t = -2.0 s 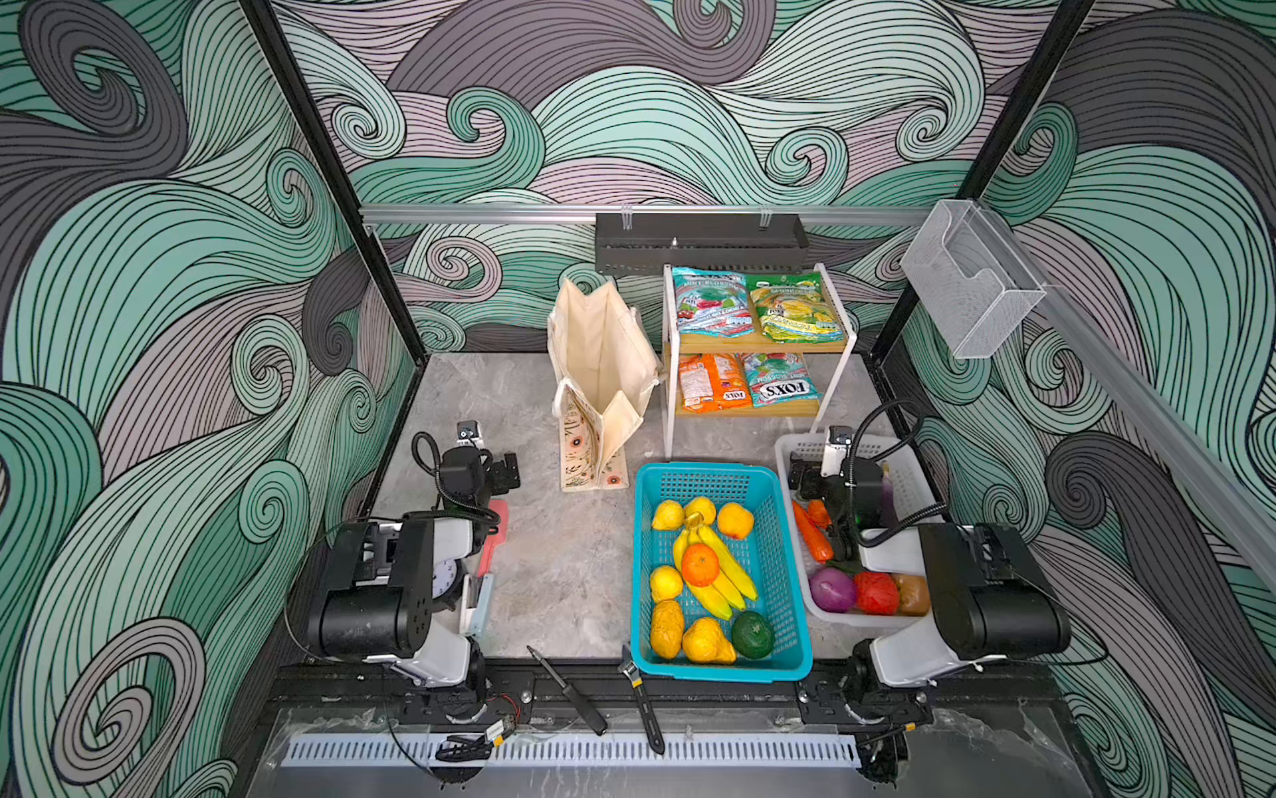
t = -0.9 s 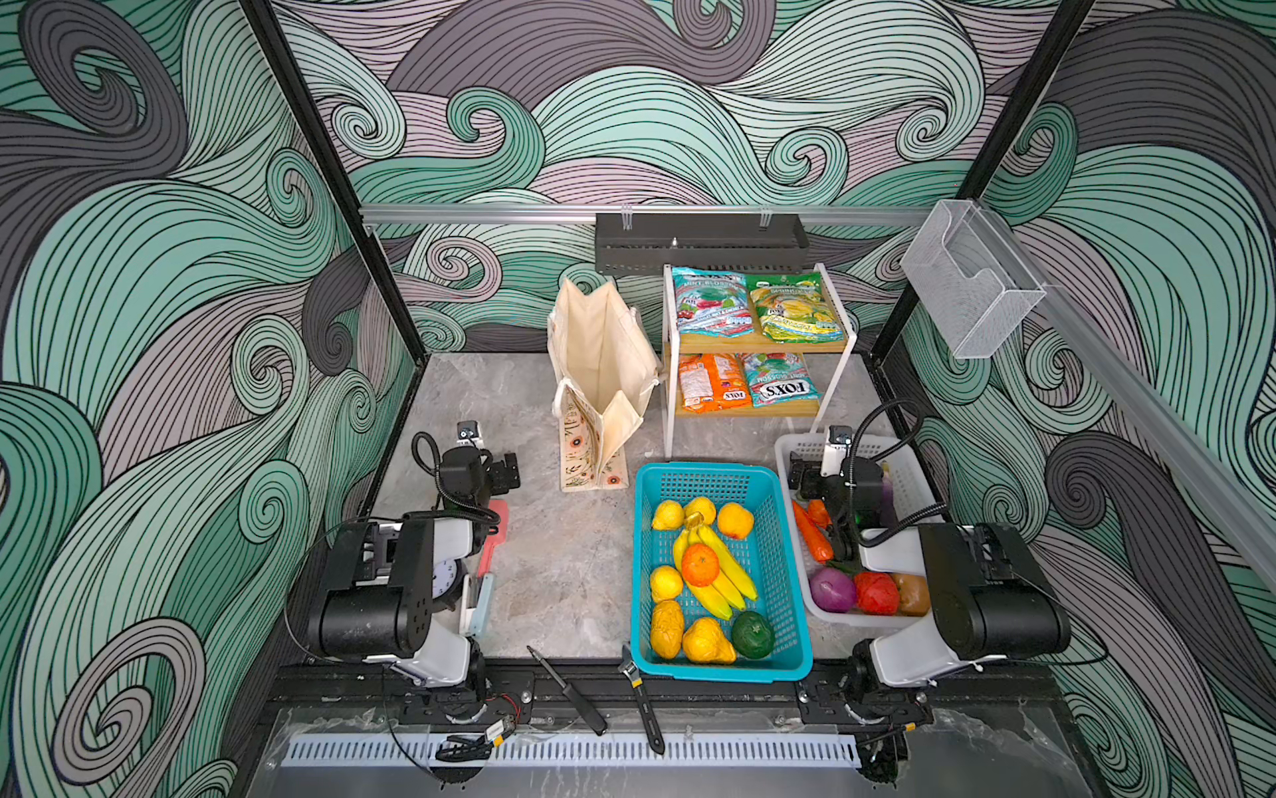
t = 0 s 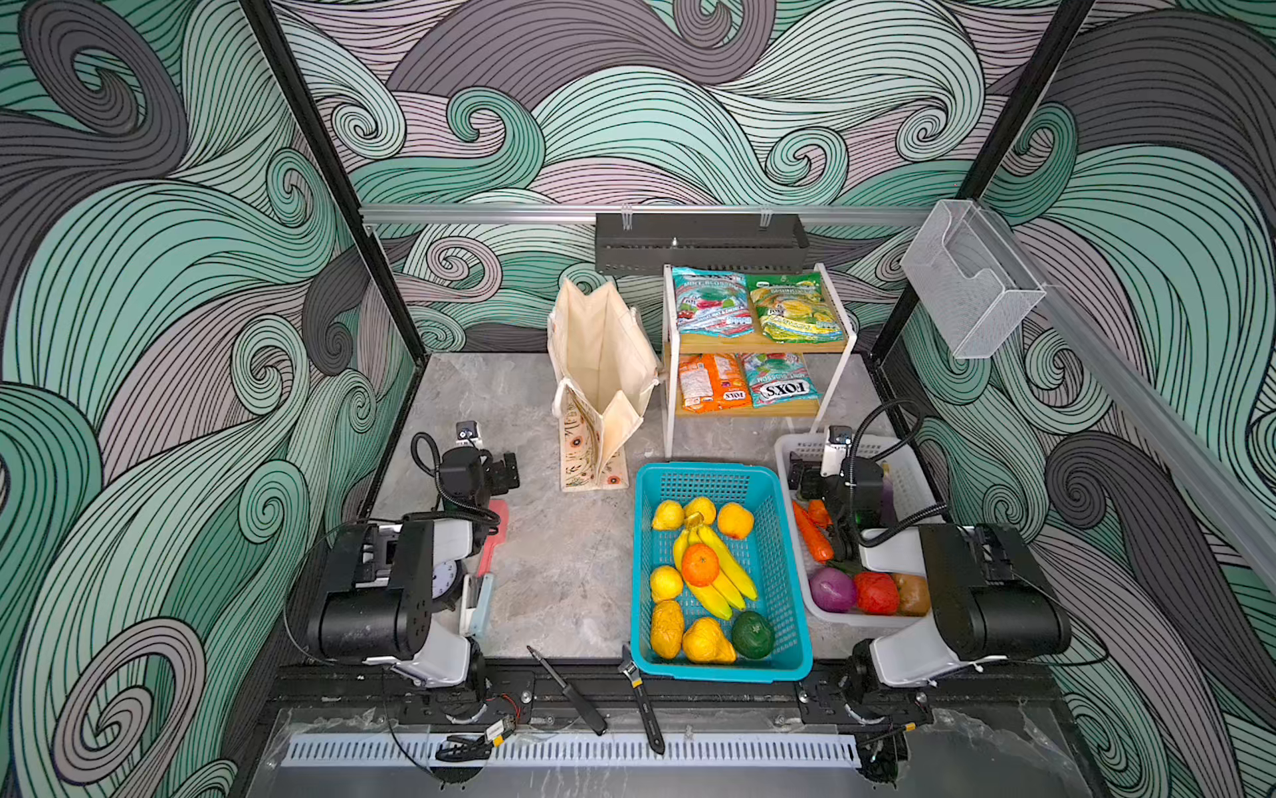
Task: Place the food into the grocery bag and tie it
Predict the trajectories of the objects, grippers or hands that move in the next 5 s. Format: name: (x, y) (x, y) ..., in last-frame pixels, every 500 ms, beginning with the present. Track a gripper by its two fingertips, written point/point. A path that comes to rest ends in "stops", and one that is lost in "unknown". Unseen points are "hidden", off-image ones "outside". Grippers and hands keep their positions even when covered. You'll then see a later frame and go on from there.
cream grocery bag: (600, 387) (600, 387) (600, 387) (600, 387) (599, 387) (590, 405) (578, 429) (570, 471) (590, 475) (592, 484) (594, 493)
robot's left gripper: (461, 461)/(508, 454) (443, 433)/(491, 414) (488, 389)/(535, 366) (601, 359)/(654, 378) (618, 376)/(649, 400) (620, 395)/(628, 401) (593, 446)/(595, 447) (590, 495)/(600, 500) (518, 412)/(583, 421) (521, 450)/(546, 451) (549, 478)/(550, 478)
robot's right gripper: (790, 454)/(838, 455) (807, 421)/(857, 426) (784, 407)/(824, 409) (760, 420)/(796, 421) (760, 426)/(797, 427) (762, 425)/(797, 427) (755, 427)/(788, 431) (740, 430)/(771, 432) (718, 429)/(750, 428) (649, 467)/(681, 457) (635, 465)/(649, 461)

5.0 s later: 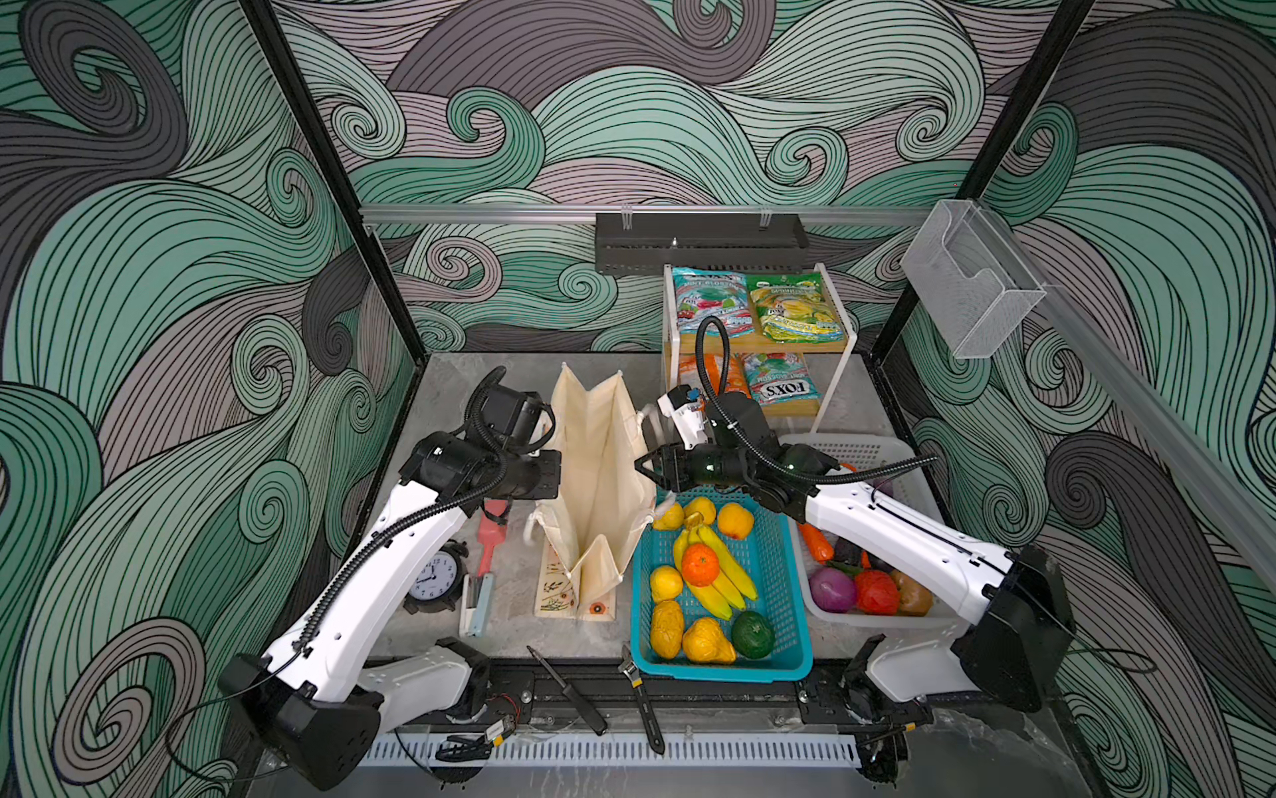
orange: (700, 565) (700, 565) (700, 565) (700, 565) (700, 565) (700, 565) (700, 565) (702, 567) (723, 537) (681, 467) (596, 459)
robot's right gripper: (635, 465)/(649, 461) (640, 462)/(674, 452) (739, 494)/(786, 489) (719, 543)/(764, 530) (708, 556)/(749, 537) (702, 578)/(742, 557) (684, 560)/(721, 541) (687, 570)/(719, 555) (701, 547)/(730, 535) (657, 464)/(686, 448) (576, 471)/(603, 456)

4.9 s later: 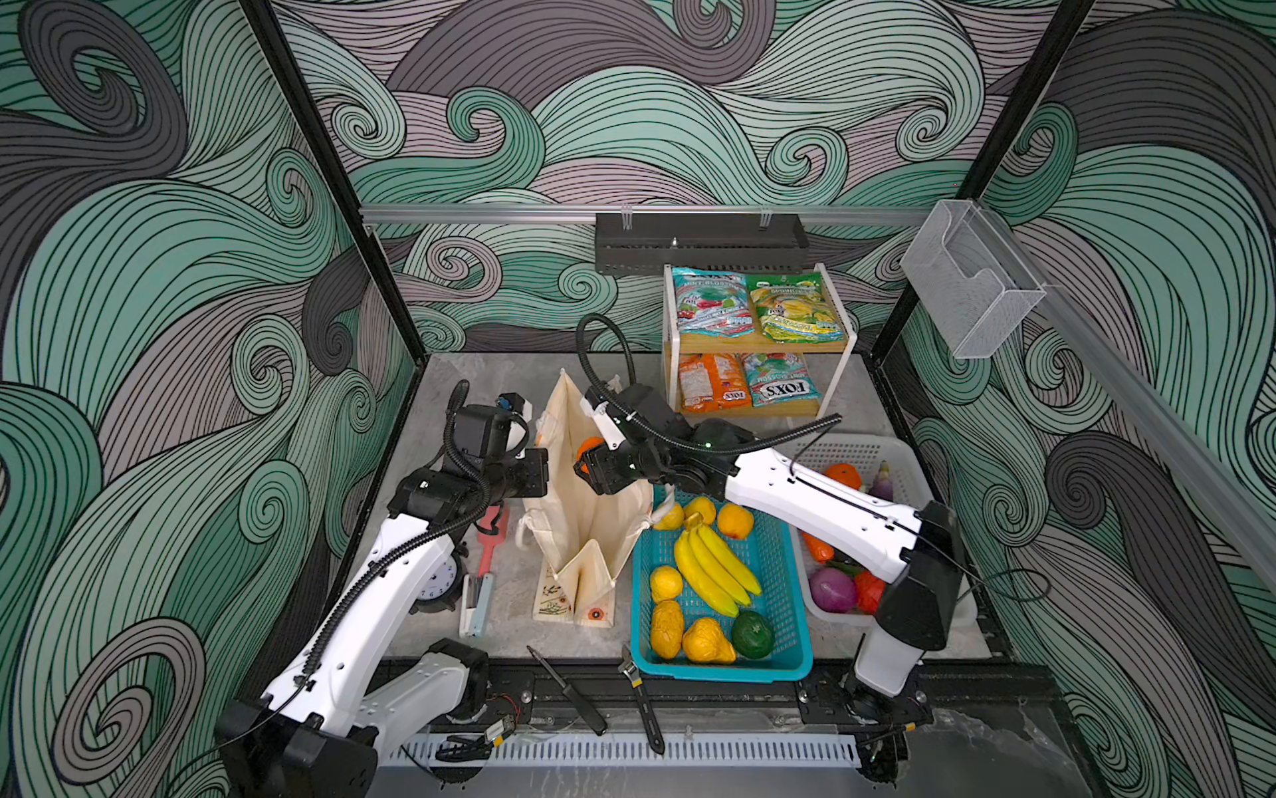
robot's right gripper: (579, 468)/(605, 452) (571, 488)/(597, 475) (577, 493)/(602, 481) (569, 492)/(599, 479) (556, 476)/(598, 456) (567, 448)/(614, 425) (647, 458)/(691, 434) (705, 532)/(748, 511) (671, 559)/(705, 540) (659, 573)/(682, 560) (652, 580)/(673, 568)

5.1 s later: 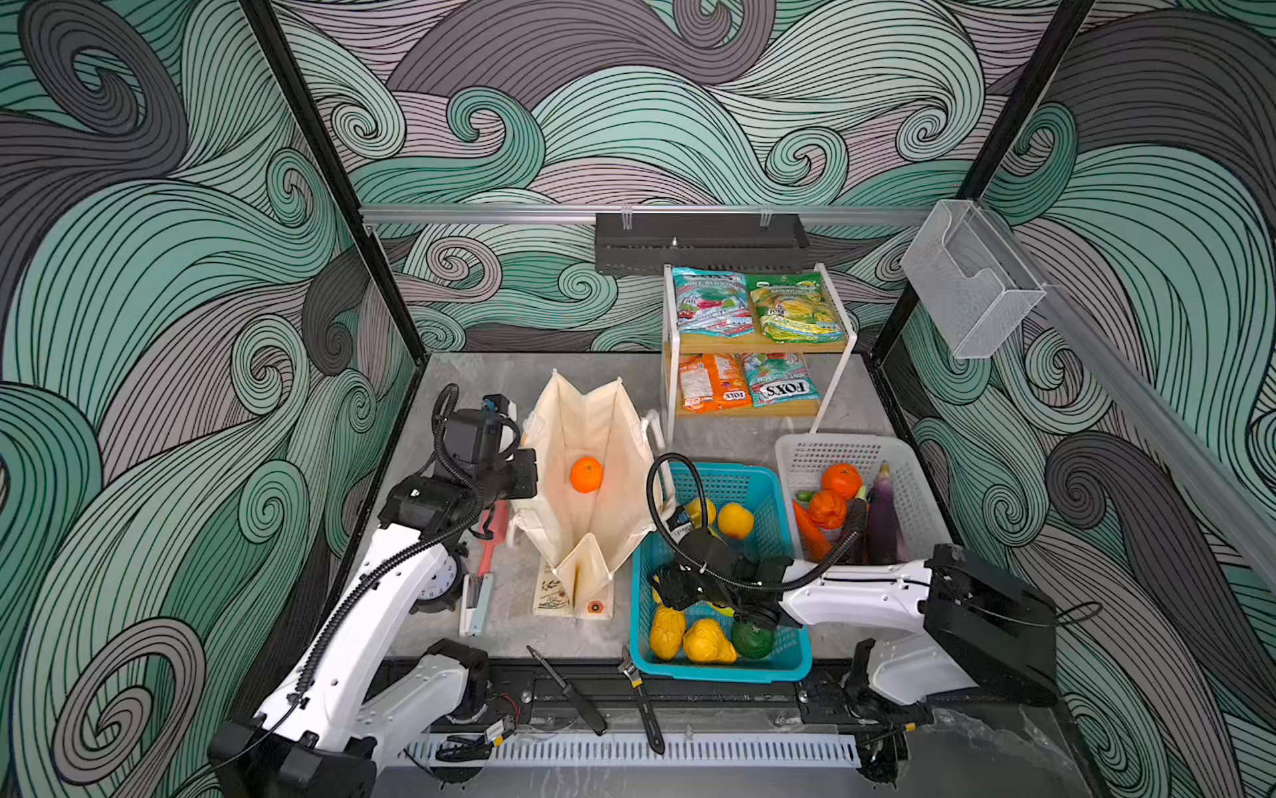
yellow lemon: (666, 585) hidden (686, 575) (722, 533) hidden hidden hidden hidden hidden hidden (576, 535)
robot's right gripper: (648, 580)/(672, 567) (652, 583)/(675, 572) (664, 568)/(685, 557) (707, 526)/(729, 514) (632, 468)/(653, 449) (571, 490)/(590, 471) (568, 520)/(587, 503) (572, 538)/(591, 522) (569, 538)/(590, 521) (555, 521)/(595, 491) (575, 483)/(620, 450)

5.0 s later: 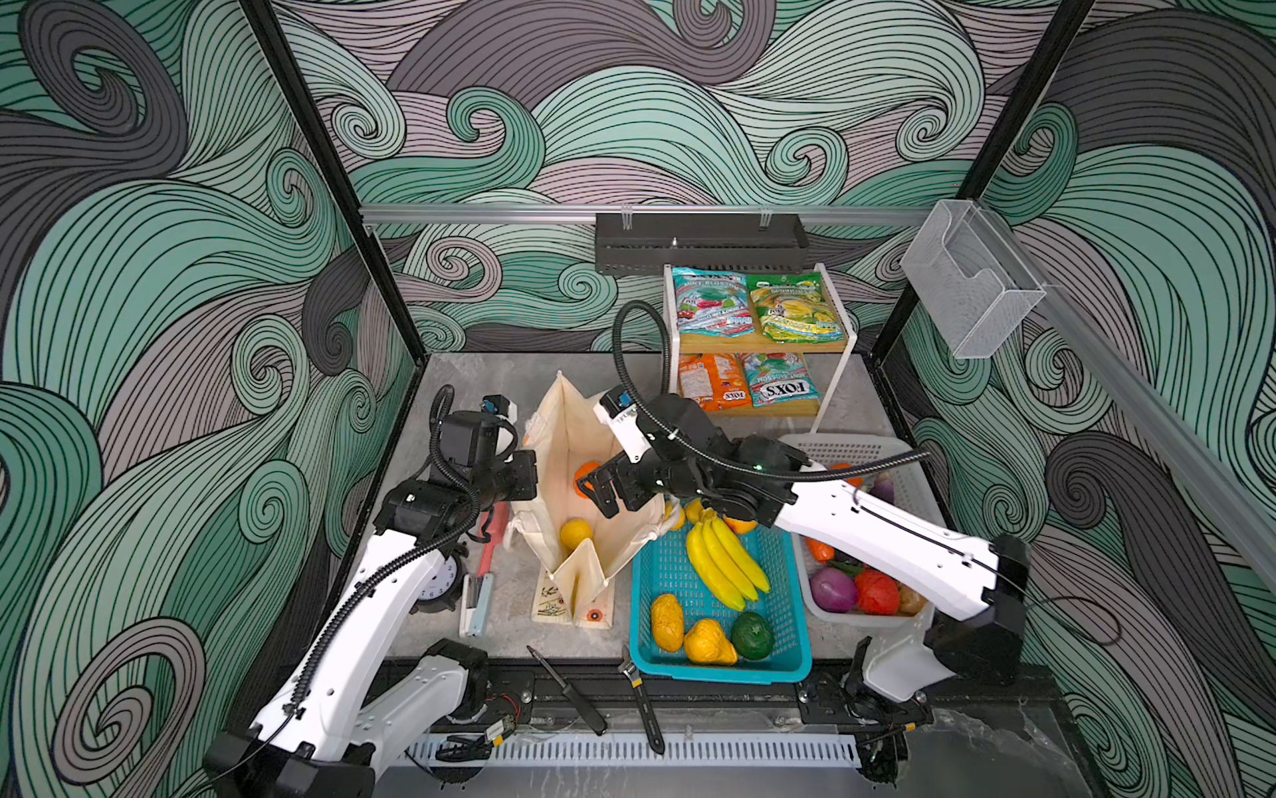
bunch of bananas: (724, 563) (724, 563) (724, 563) (724, 563) (724, 563) (728, 566) (732, 569) (727, 561) (724, 561) (724, 558) (731, 534)
robot's right gripper: (581, 482)/(626, 450) (705, 471)/(755, 448) (723, 552)/(767, 533) (703, 568)/(746, 547) (702, 575)/(746, 554) (704, 573)/(748, 549) (700, 567)/(744, 544) (691, 564)/(735, 543) (689, 561)/(732, 544) (689, 554)/(731, 539) (694, 529)/(736, 512)

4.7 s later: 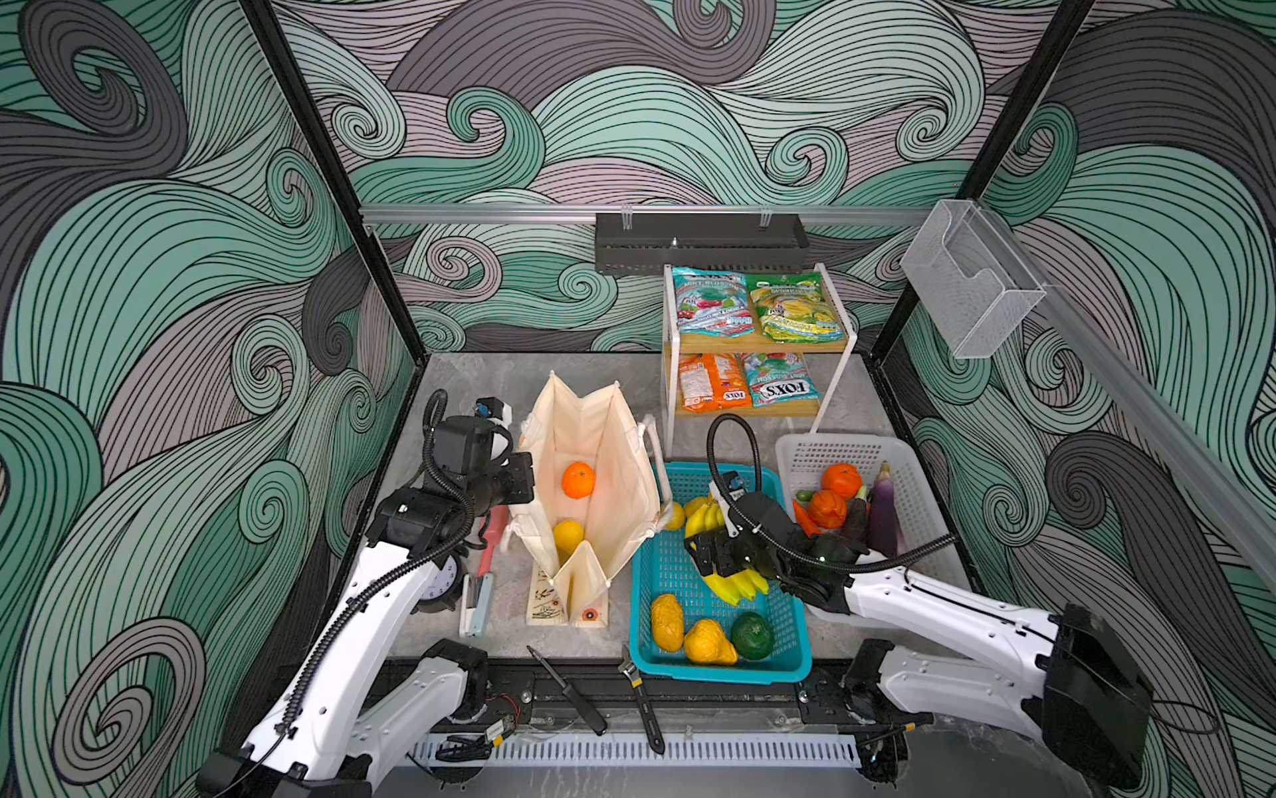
bunch of bananas: (724, 553) (738, 517) (656, 487) (599, 480) (591, 494) (584, 504) stops
robot's right gripper: (687, 543)/(729, 528) (696, 501)/(738, 481) (613, 470)/(653, 443) (556, 469)/(598, 450) (556, 481)/(598, 463) (557, 507)/(596, 483) (547, 513)/(587, 490) (546, 513)/(588, 488) (550, 507)/(594, 482) (555, 475)/(600, 453) (613, 444)/(661, 422)

